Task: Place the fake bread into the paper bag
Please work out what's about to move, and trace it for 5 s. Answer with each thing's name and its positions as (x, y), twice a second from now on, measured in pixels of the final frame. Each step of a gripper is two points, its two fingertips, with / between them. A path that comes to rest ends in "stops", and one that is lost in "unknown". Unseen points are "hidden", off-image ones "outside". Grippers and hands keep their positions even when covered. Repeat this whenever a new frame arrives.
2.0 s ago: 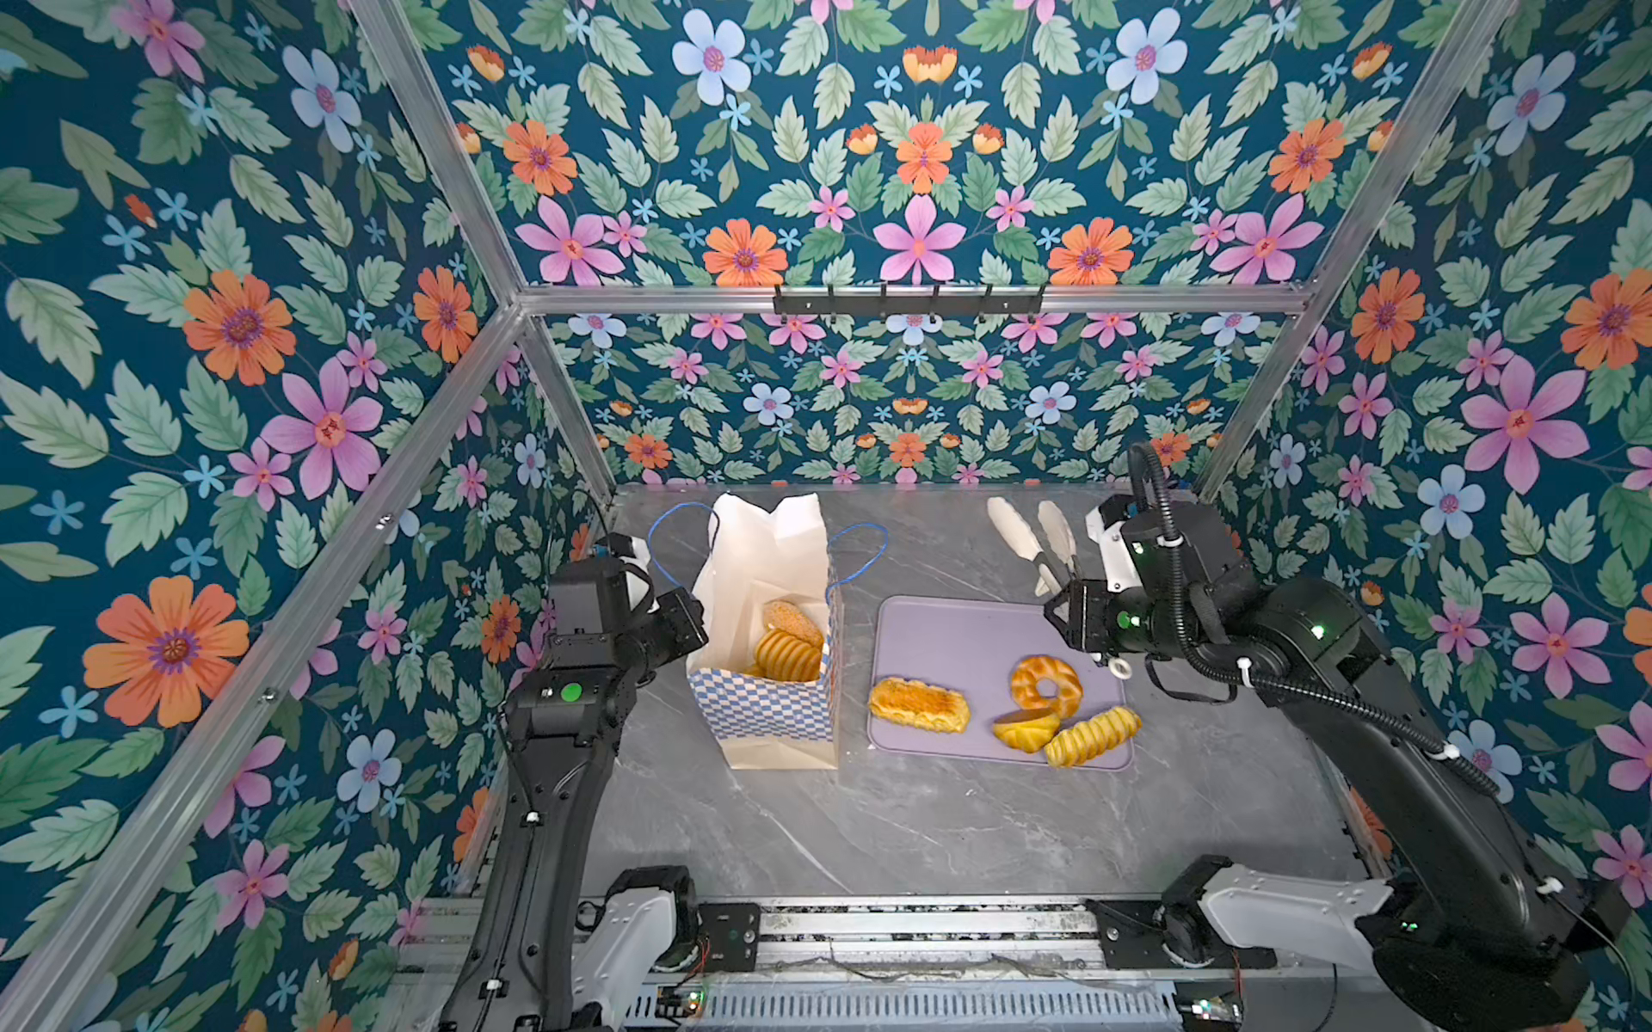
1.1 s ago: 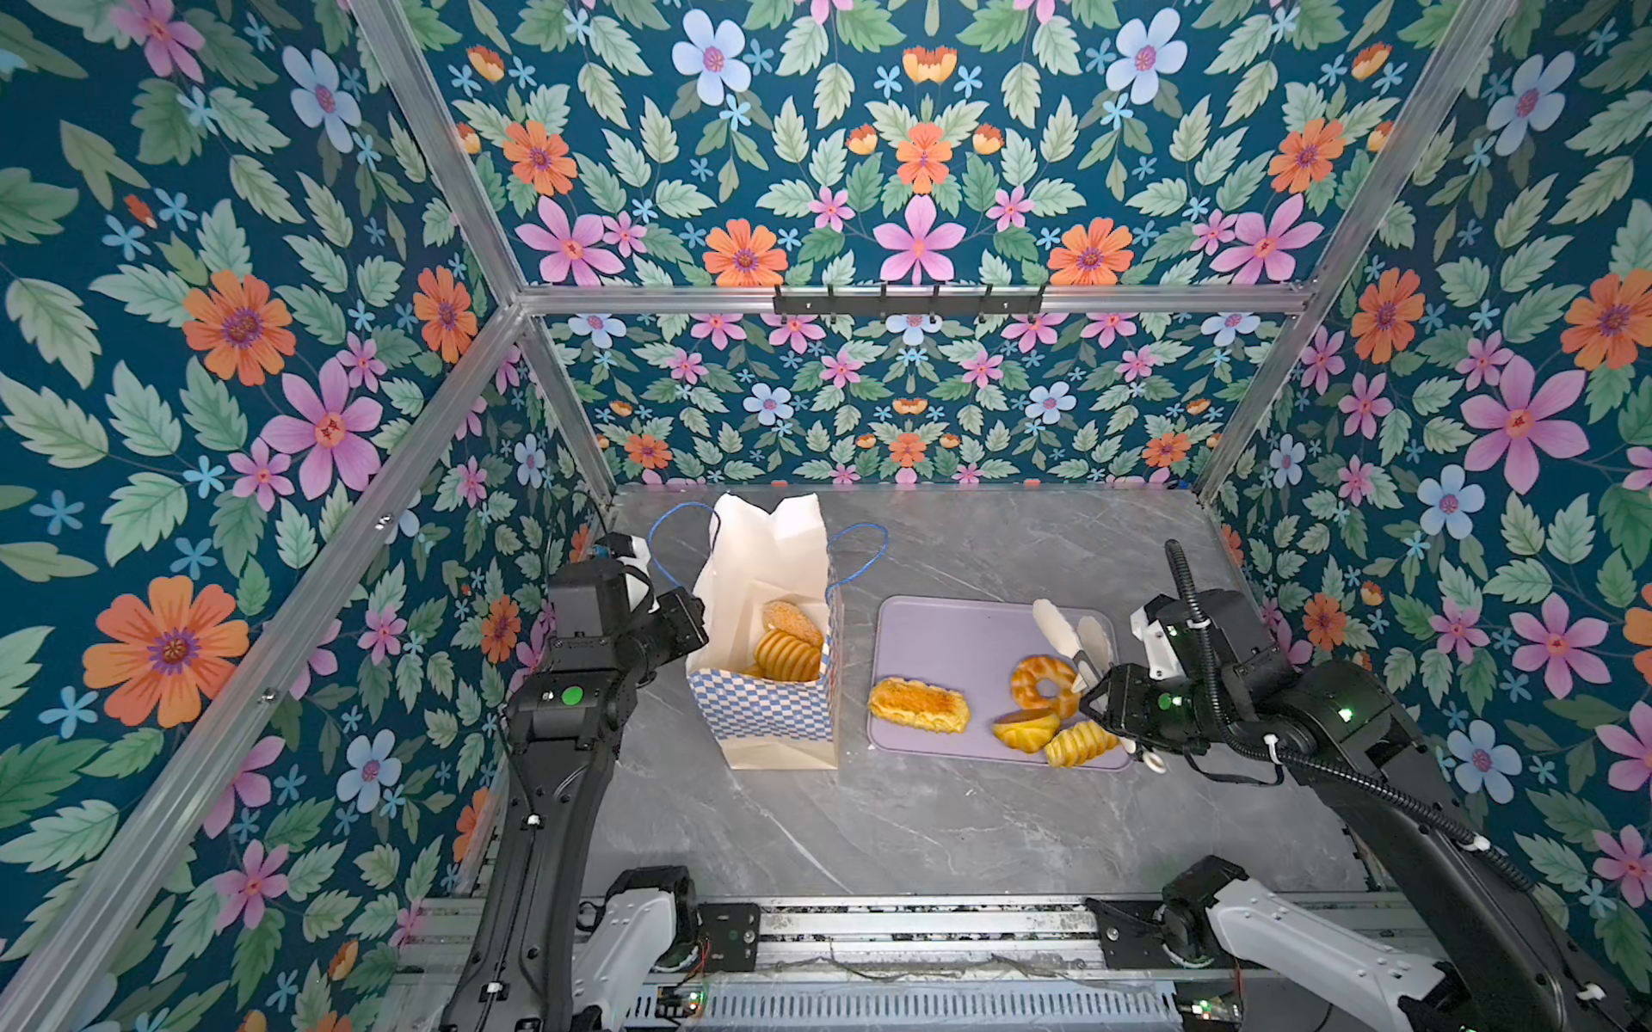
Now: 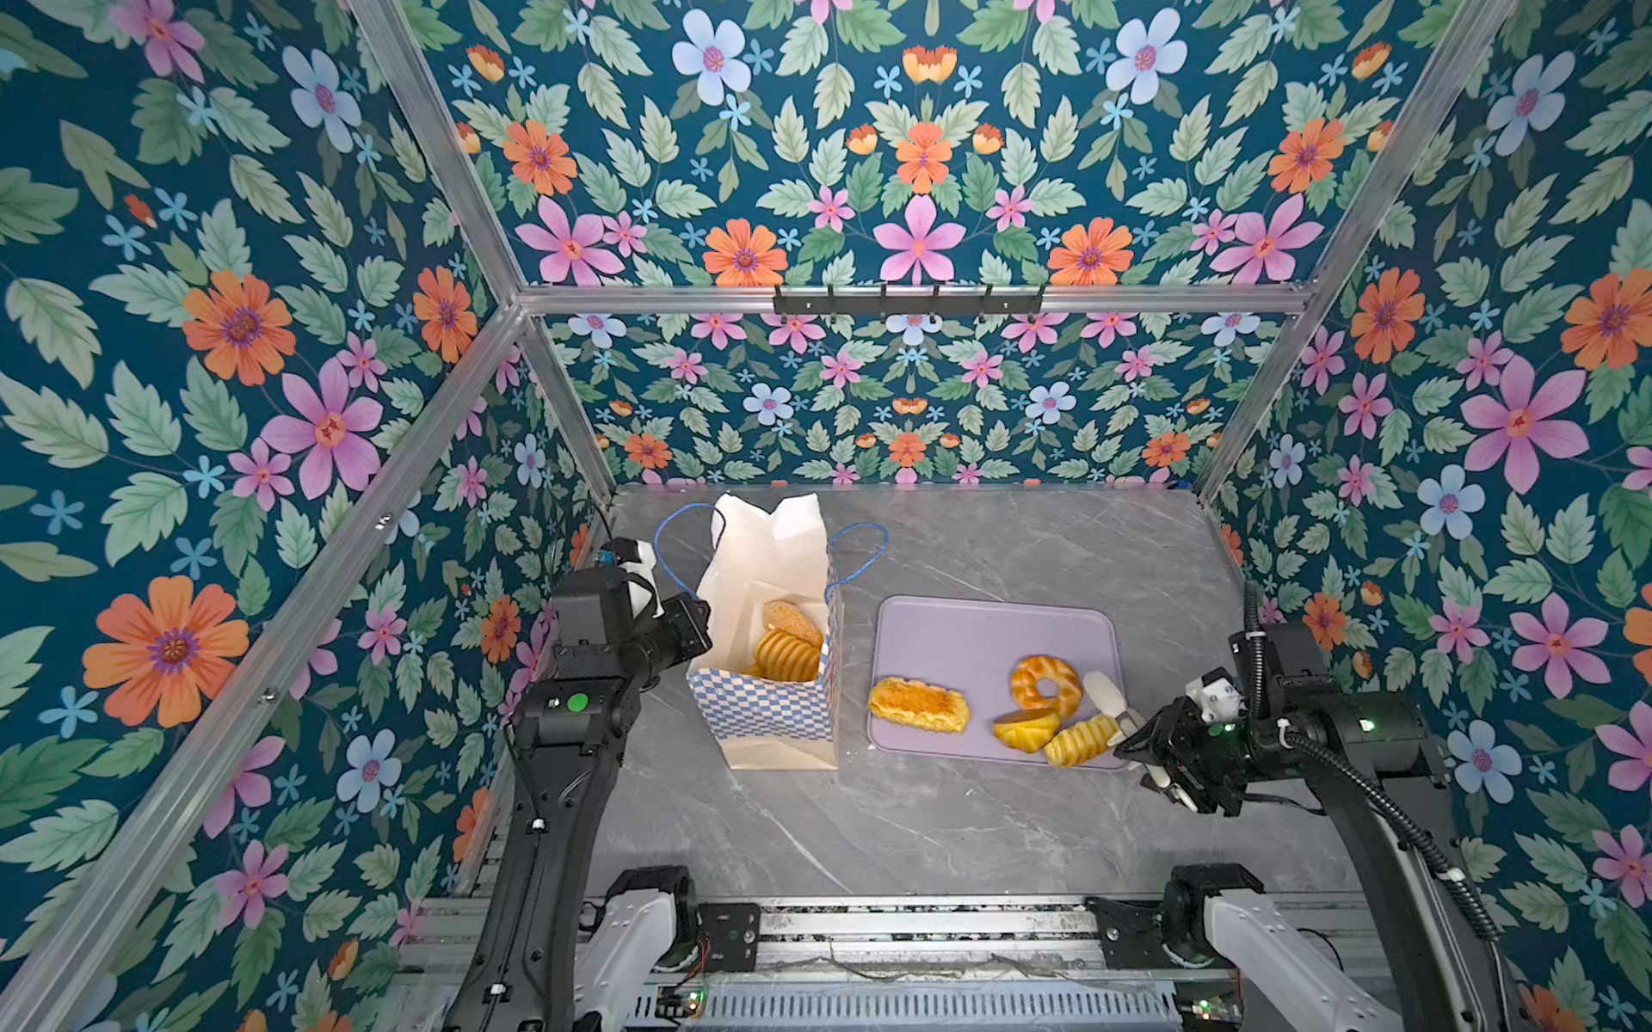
long ridged bread: (1092, 735) (1092, 735) (1092, 735) (1094, 735) (1094, 735) (1094, 735) (1097, 732) (1110, 714) (1124, 687) (1121, 637) (1093, 571)
white-tipped tongs: (1138, 735) (1133, 740) (1133, 746) (1144, 740) (1144, 748) (1138, 747) (1138, 744) (1148, 734) (1155, 712) (1150, 672) (1131, 619)
robot's right gripper: (1116, 752)/(1139, 778) (1110, 754)/(1128, 783) (1107, 755)/(1125, 785) (1116, 750)/(1134, 780) (1116, 762)/(1135, 794) (1107, 755)/(1126, 787) (1110, 754)/(1122, 777) (1122, 743)/(1132, 763) (1131, 723)/(1141, 741) (1128, 690)/(1139, 706) (1106, 637)/(1117, 649)

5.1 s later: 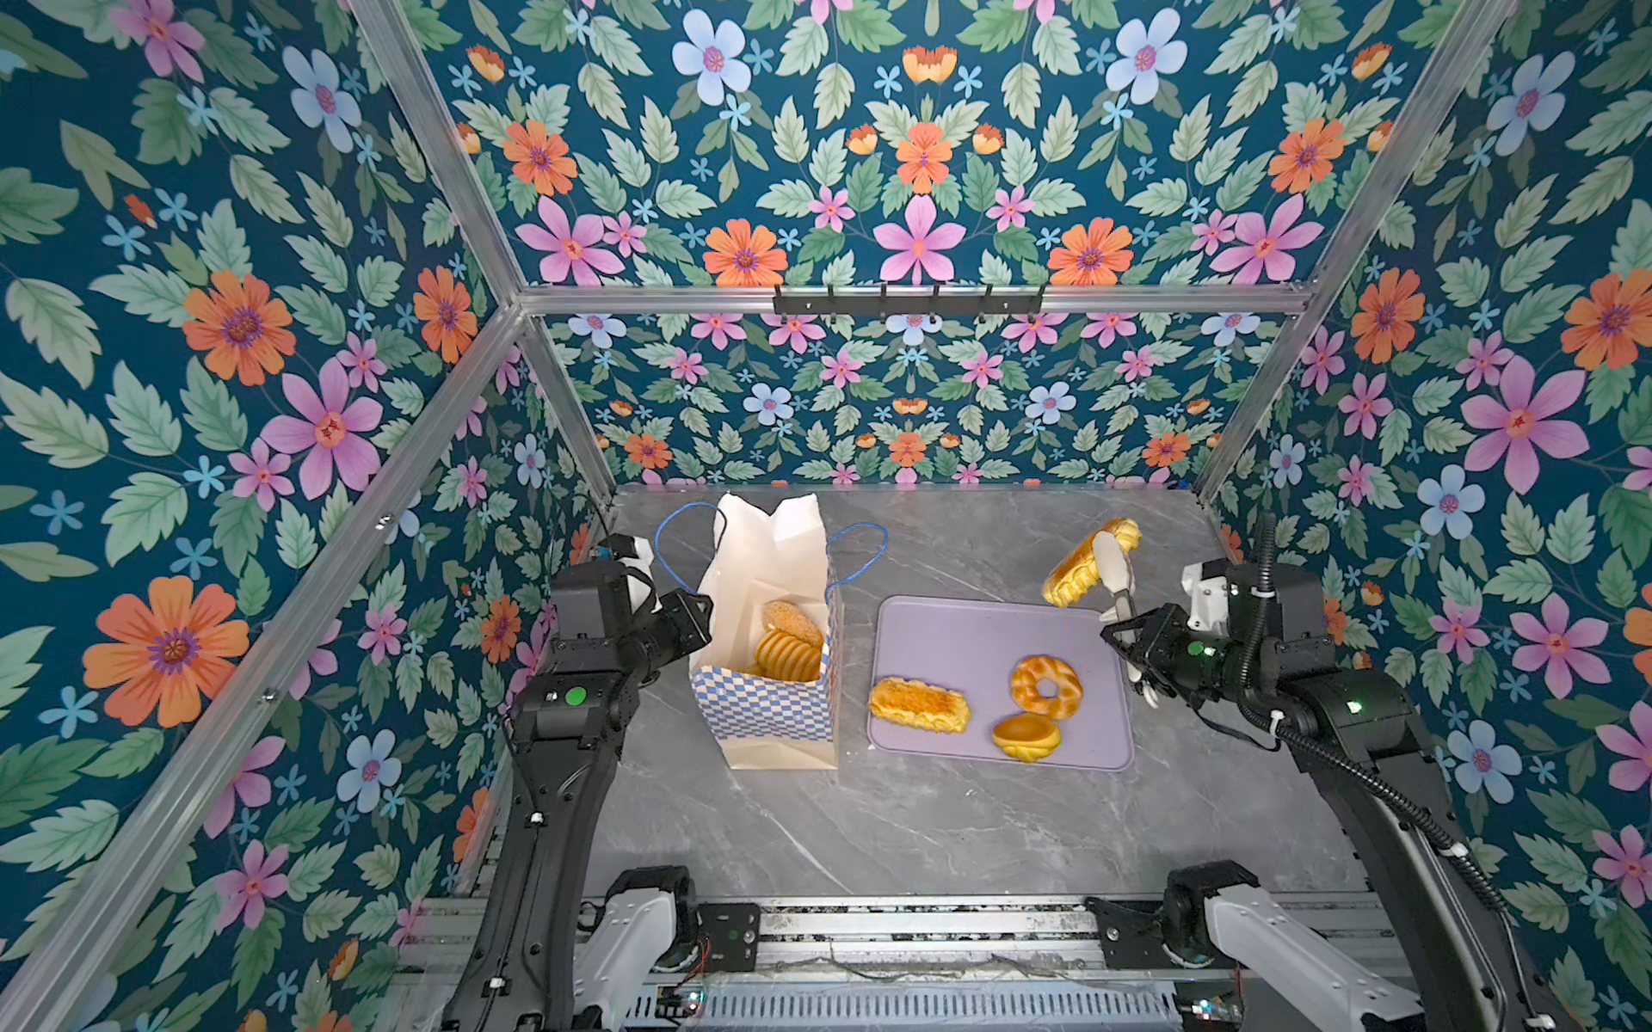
long ridged bread: (1089, 562) (1016, 503) (929, 467) (832, 481) (782, 508) (767, 545) (767, 572) (771, 589) (771, 599) (749, 655) (749, 655)
white-tipped tongs: (1128, 611) (1071, 567) (1001, 539) (916, 546) (859, 559) (840, 588) (832, 609) (833, 621) (835, 621) (833, 612) (864, 581)
robot's right gripper: (1103, 631)/(1115, 643) (1055, 590)/(1067, 597) (989, 570)/(1003, 571) (910, 578)/(926, 574) (861, 594)/(877, 588) (842, 618)/(859, 612) (834, 645)/(852, 637) (839, 656)/(857, 647) (840, 656)/(864, 645) (831, 652)/(865, 636) (852, 627)/(884, 613)

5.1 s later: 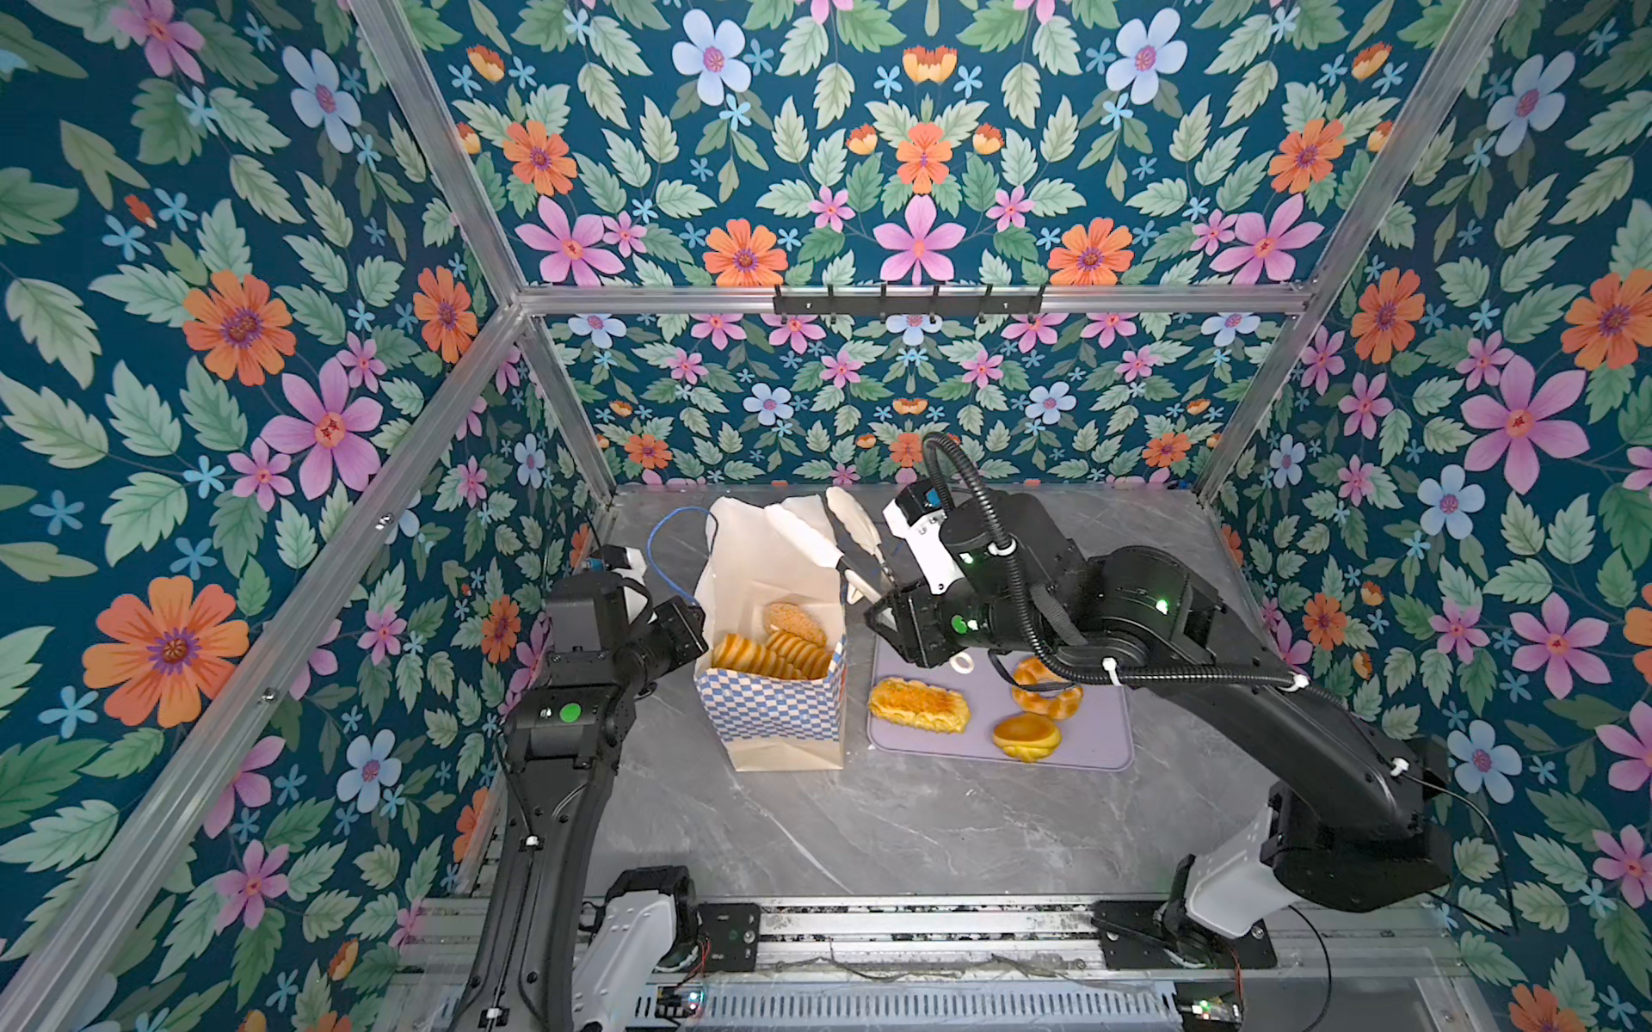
oval bread bun: (1025, 735) (1025, 735) (1025, 735) (1025, 735) (1025, 735) (1025, 735) (1025, 735) (1026, 734) (1027, 731) (1027, 712) (1027, 680)
white-tipped tongs: (872, 573) (998, 591) (1089, 652) (1105, 699) (1107, 730) (1090, 752) (1077, 762) (1072, 765) (1073, 764) (1073, 749) (1070, 722)
robot's right gripper: (870, 615)/(902, 600) (995, 615)/(1027, 613) (1081, 681)/(1112, 694) (1093, 727)/(1127, 742) (1093, 762)/(1127, 779) (1078, 790)/(1107, 808) (1061, 798)/(1087, 813) (1054, 794)/(1078, 809) (1055, 797)/(1073, 808) (1058, 785)/(1073, 795) (1057, 748)/(1073, 757)

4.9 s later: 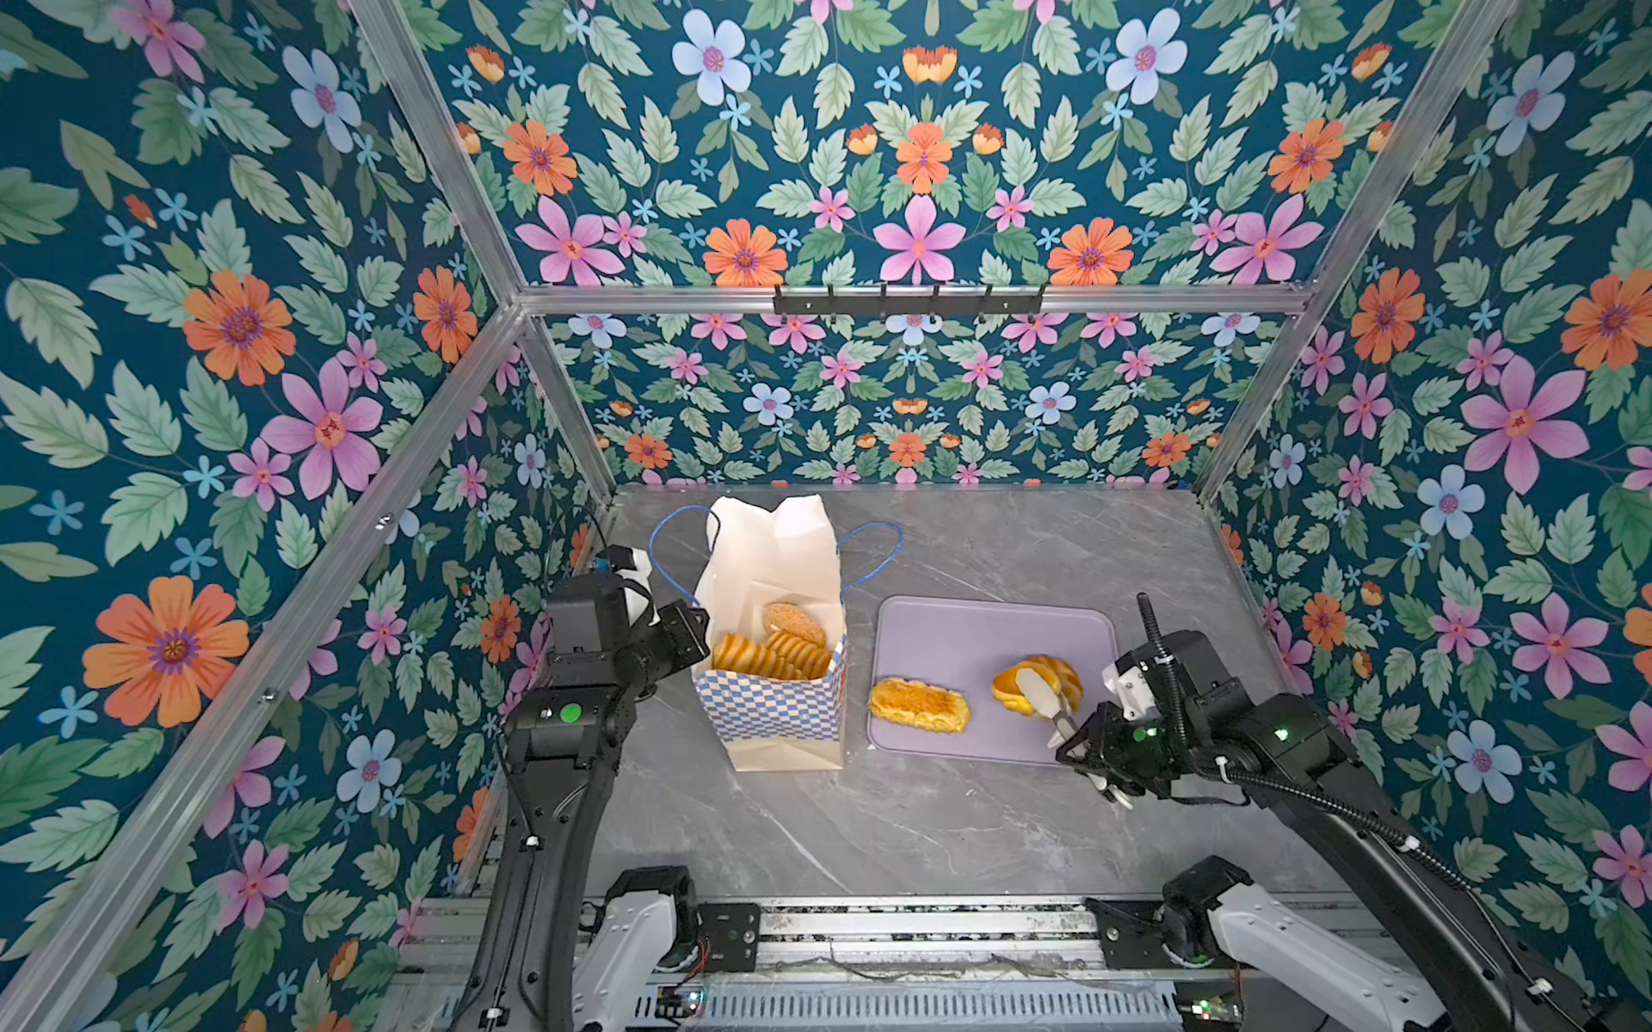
oval bread bun: (1027, 689) (1025, 645) (1027, 604) (1023, 574) (1018, 545) (1009, 505) (983, 465) (892, 465) (809, 497) (790, 544) (780, 580)
white-tipped tongs: (1071, 730) (1066, 689) (1069, 653) (1066, 627) (1064, 601) (1059, 568) (1039, 531) (964, 531) (890, 556) (862, 588) (849, 614)
robot's right gripper: (1058, 756)/(1073, 766) (1057, 717)/(1073, 725) (1057, 681)/(1073, 688) (1054, 649)/(1070, 655) (1052, 629)/(1069, 634) (1051, 594)/(1066, 599) (1032, 561)/(1046, 565) (958, 561)/(973, 561) (892, 587)/(908, 580) (869, 617)/(886, 609) (858, 643)/(876, 631)

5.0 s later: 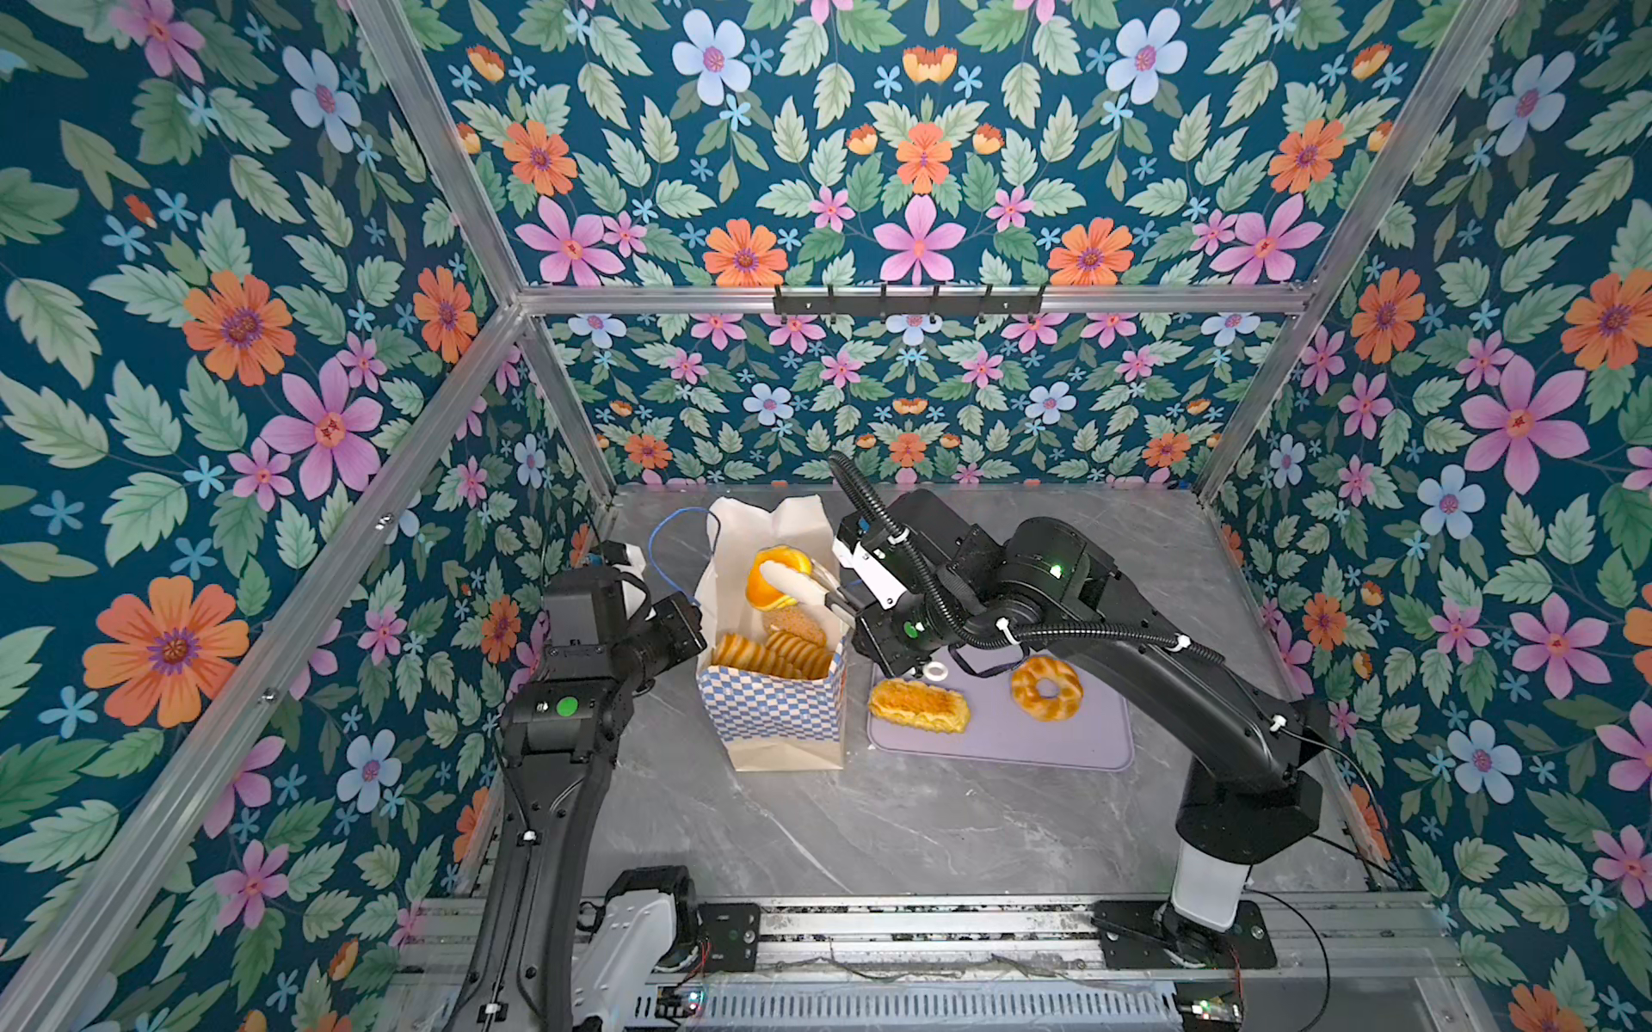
oval bread bun: (780, 580) (782, 606) (785, 627) (787, 648) hidden hidden hidden hidden hidden hidden hidden
white-tipped tongs: (849, 614) (844, 637) (844, 632) (844, 627) (867, 601) (958, 565) (1003, 599) (1049, 633) (1074, 662) (1089, 680) (1095, 701)
robot's right gripper: (858, 642)/(876, 631) (858, 666)/(878, 652) (855, 671)/(880, 653) (855, 664)/(882, 645) (872, 642)/(898, 625) (953, 602)/(981, 591) (1012, 623)/(1040, 623) (1035, 655)/(1061, 662) (1062, 687)/(1085, 700) (1074, 697)/(1098, 712) (1080, 727)/(1105, 742)

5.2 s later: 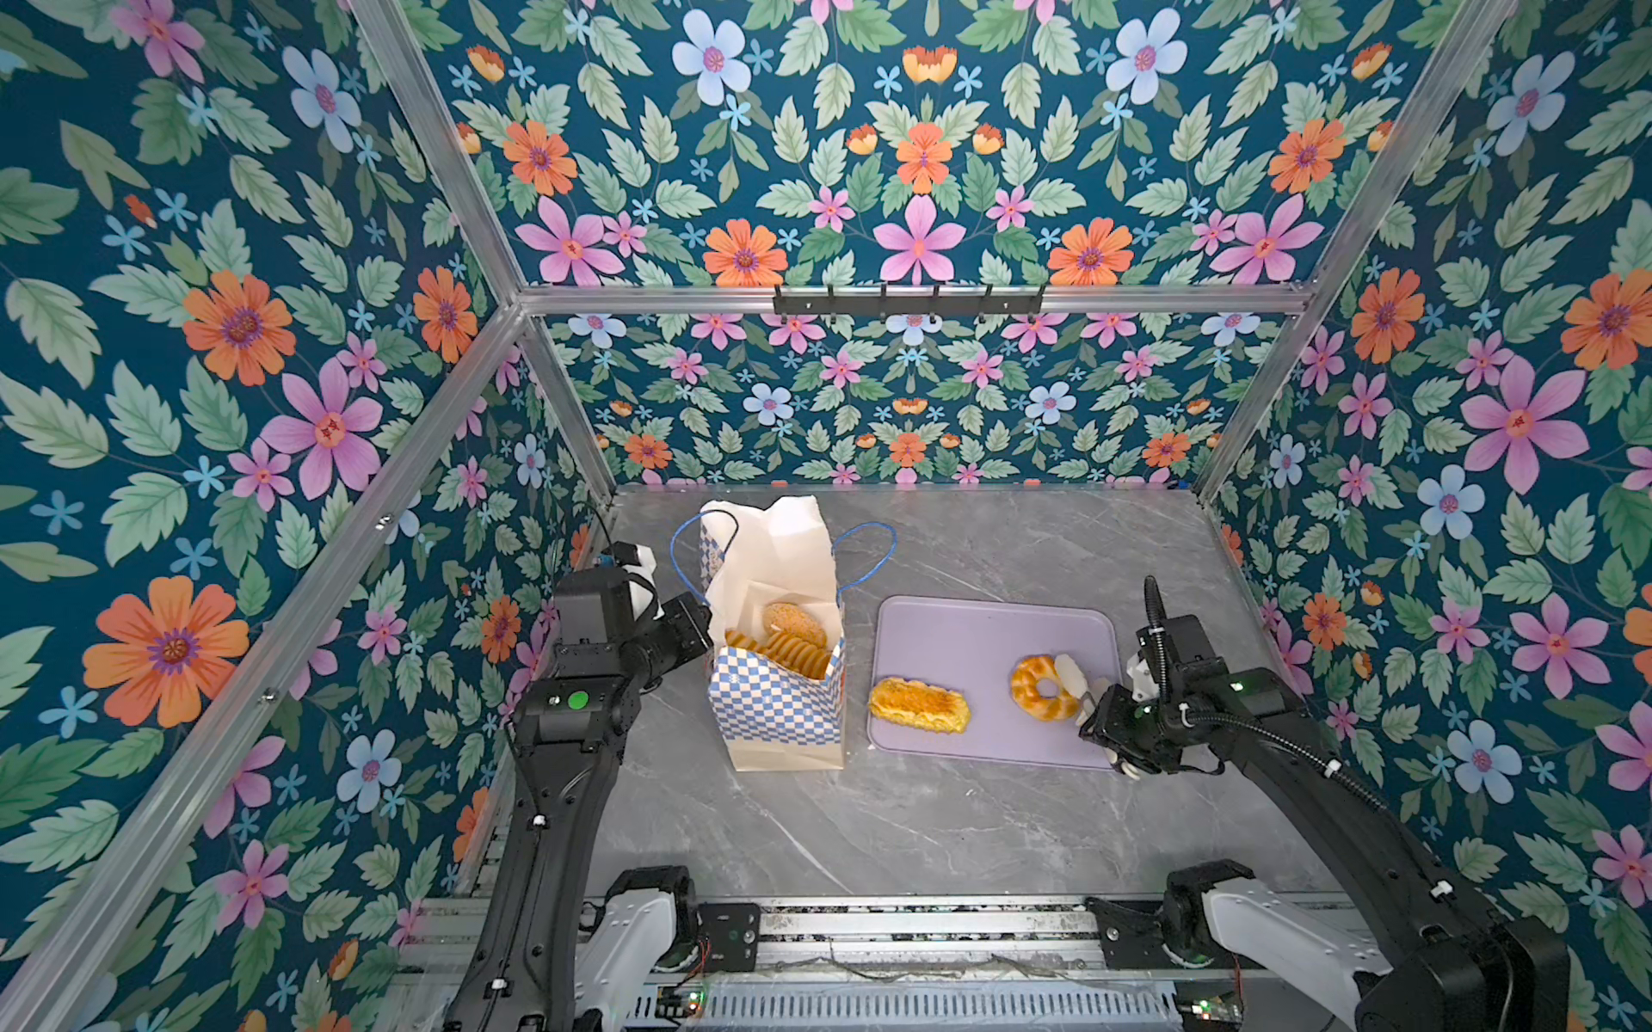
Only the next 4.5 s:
ring-shaped bread: (1043, 686) (1043, 686) (1043, 686) (1041, 686) (1040, 679) (1043, 662) (1044, 631) (1043, 603) (1043, 583) (1043, 570)
white-tipped tongs: (1097, 709) (1091, 720) (1089, 718) (1085, 723) (1093, 722) (1099, 709) (1100, 683) (1102, 662) (1105, 648) (1105, 637)
robot's right gripper: (1081, 734)/(1107, 749) (1075, 748)/(1101, 764) (1073, 740)/(1097, 754) (1071, 748)/(1095, 762) (1076, 749)/(1092, 758) (1085, 732)/(1101, 740) (1086, 705)/(1101, 714) (1088, 684)/(1102, 693) (1087, 669)/(1100, 678) (1087, 662)/(1101, 672)

